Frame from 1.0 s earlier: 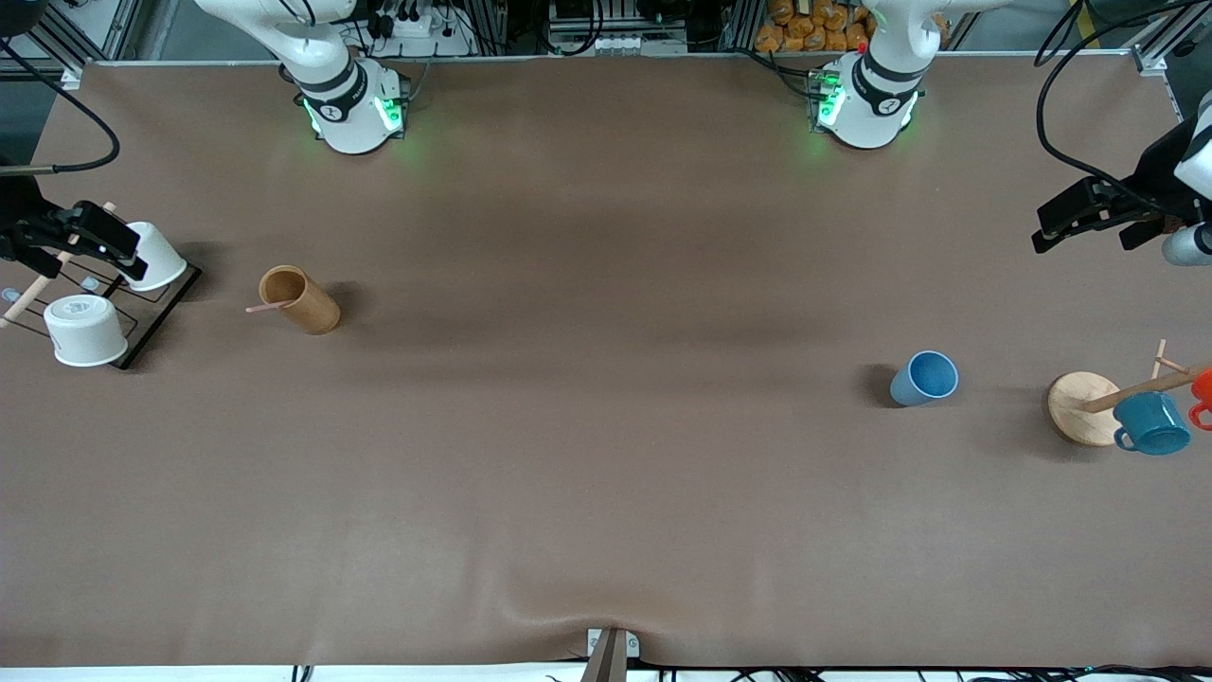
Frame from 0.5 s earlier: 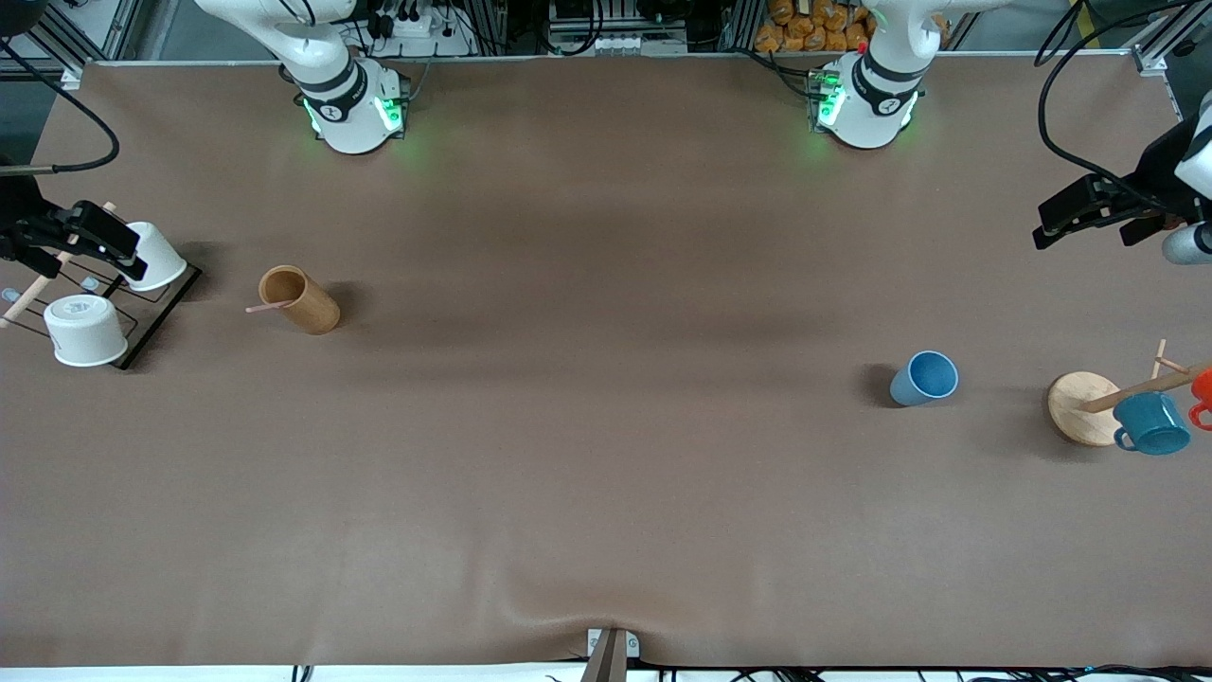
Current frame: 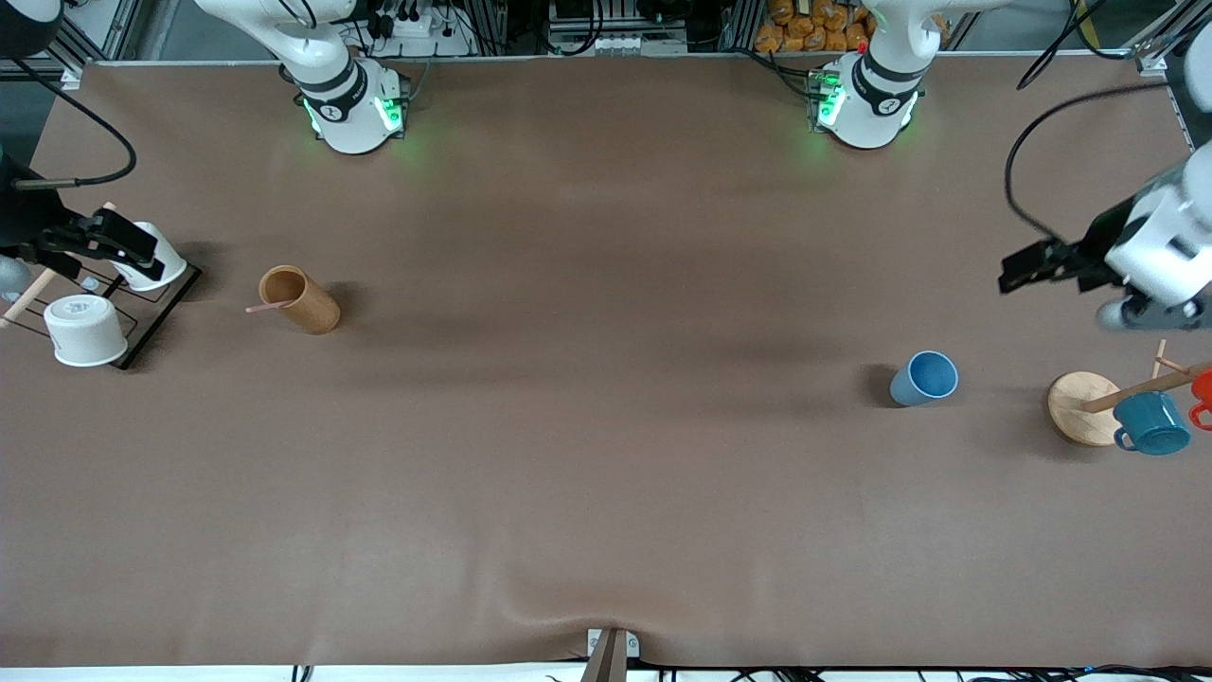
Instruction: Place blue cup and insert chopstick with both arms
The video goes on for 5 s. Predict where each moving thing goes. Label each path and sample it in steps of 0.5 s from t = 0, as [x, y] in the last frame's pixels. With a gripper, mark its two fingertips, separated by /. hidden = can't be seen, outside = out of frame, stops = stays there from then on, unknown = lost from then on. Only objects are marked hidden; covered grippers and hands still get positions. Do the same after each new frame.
blue cup: [924, 379] [924, 379] [924, 379] [924, 379] [924, 379] [921, 380] [883, 381] [794, 372] [697, 348] [633, 327] [615, 318]
pink chopstick: [282, 305] [282, 305] [282, 305] [282, 305] [282, 305] [282, 305] [279, 298] [271, 285] [271, 288] [327, 293] [401, 299]
robot's left gripper: [1004, 287]/[1077, 284] [951, 363]/[1011, 361] [945, 386]/[1000, 383] [935, 380]/[988, 377] [935, 378]/[976, 375] [937, 380]/[953, 379] [917, 386]/[919, 386] [813, 375]/[816, 375] [706, 344]/[708, 344] [649, 323]/[652, 323] [629, 315]/[637, 314]
robot's right gripper: [80, 272]/[157, 274] [115, 289]/[187, 290] [173, 294]/[235, 297] [216, 302]/[260, 308] [246, 307]/[267, 310] [252, 308]/[262, 309] [252, 302]/[258, 303] [220, 273]/[226, 273] [197, 263]/[204, 263] [274, 278]/[282, 278] [356, 278]/[362, 279]

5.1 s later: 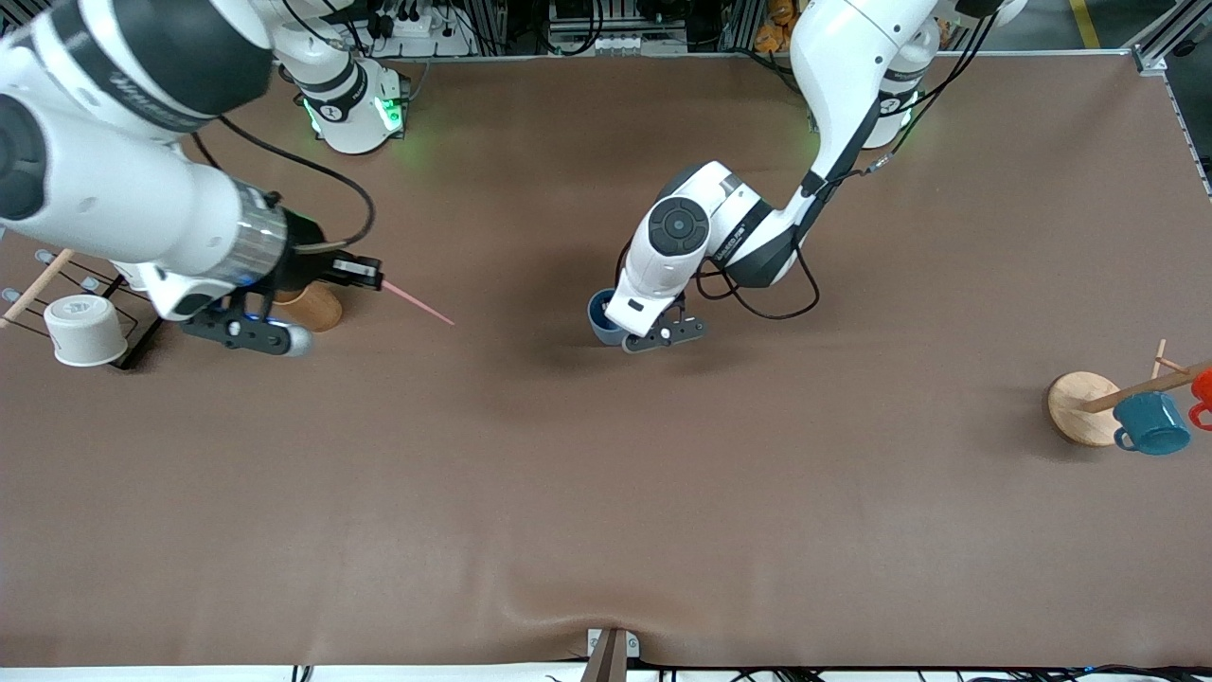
pink chopstick: [415, 301] [478, 296] [557, 292] [602, 302] [605, 311] [601, 320] stops
robot's left gripper: [624, 319]/[642, 314] [638, 345]/[689, 329] [724, 343]/[781, 321] [821, 341]/[882, 323] [915, 312]/[983, 293] [1002, 285]/[1078, 274] [1042, 256]/[1123, 249] stops
robot's right gripper: [374, 280]/[381, 281] [443, 275]/[449, 277] [529, 265]/[534, 267] [584, 272]/[589, 275] [584, 270]/[593, 275] [540, 273]/[582, 304] [374, 298]/[432, 326] [191, 347]/[261, 351] [67, 333]/[142, 325] [55, 260]/[131, 253] [44, 262]/[124, 254]

